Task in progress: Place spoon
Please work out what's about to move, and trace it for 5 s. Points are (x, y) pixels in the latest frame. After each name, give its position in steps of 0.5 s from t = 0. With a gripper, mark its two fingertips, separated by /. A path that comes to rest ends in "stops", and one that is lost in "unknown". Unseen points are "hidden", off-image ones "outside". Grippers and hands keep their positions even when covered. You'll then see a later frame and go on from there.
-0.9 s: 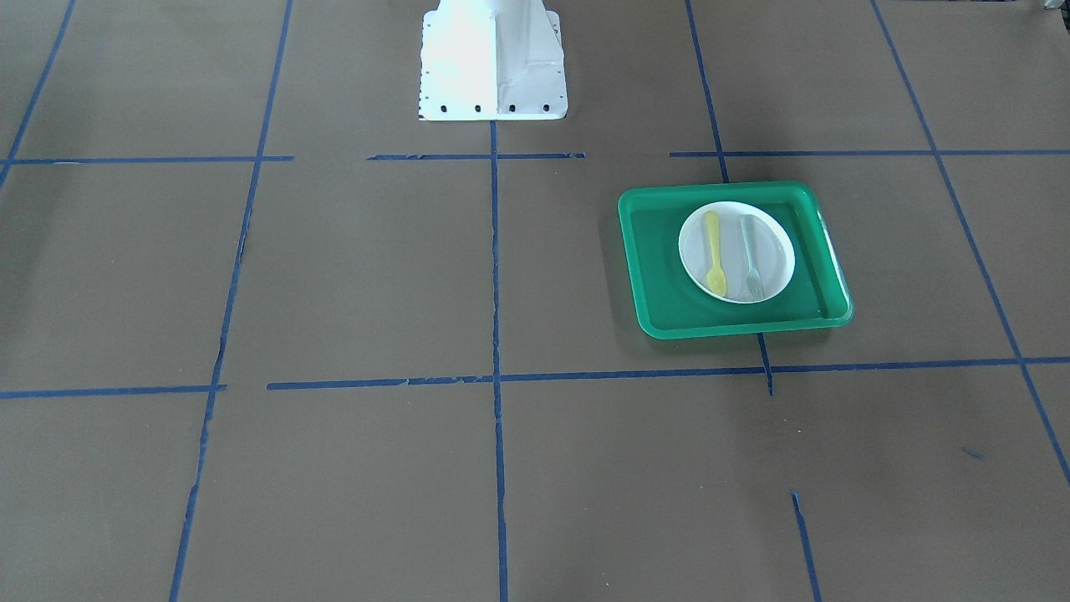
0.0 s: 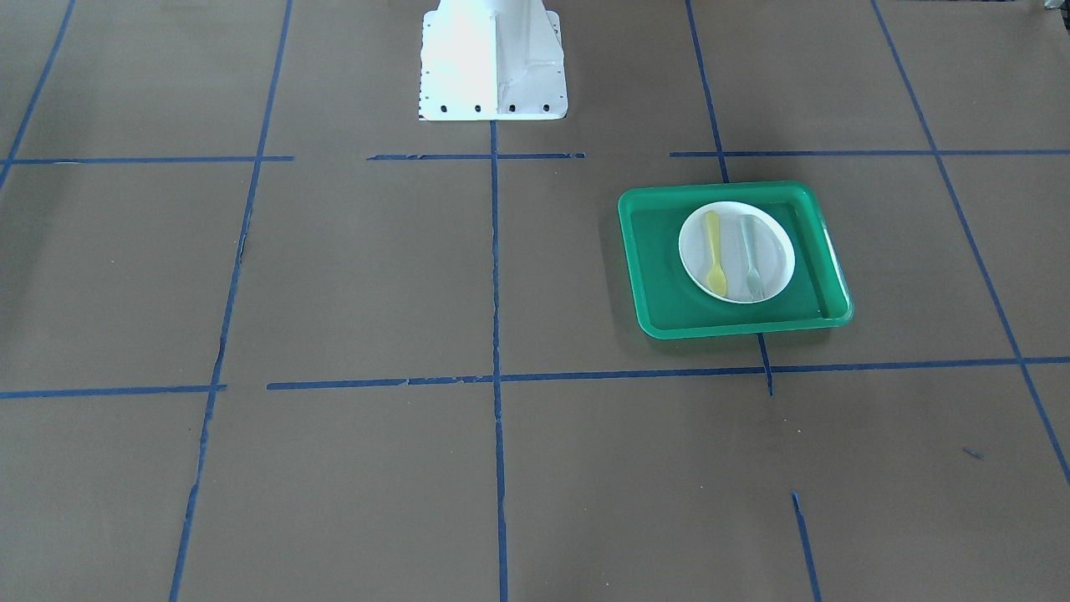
yellow plastic spoon: (716, 258) (716, 258) (716, 258) (716, 258) (716, 257) (717, 257) (719, 256) (692, 259) (668, 263) (657, 266) (657, 266)
robot's left gripper: outside (971, 238)/(906, 229) (804, 258)/(748, 251) (745, 266)/(698, 261) (734, 264)/(699, 261) (722, 260)/(699, 258) (718, 258)/(710, 257) (699, 253)/(690, 253) (660, 259)/(651, 260) (691, 261)/(647, 263) (838, 266)/(776, 264)

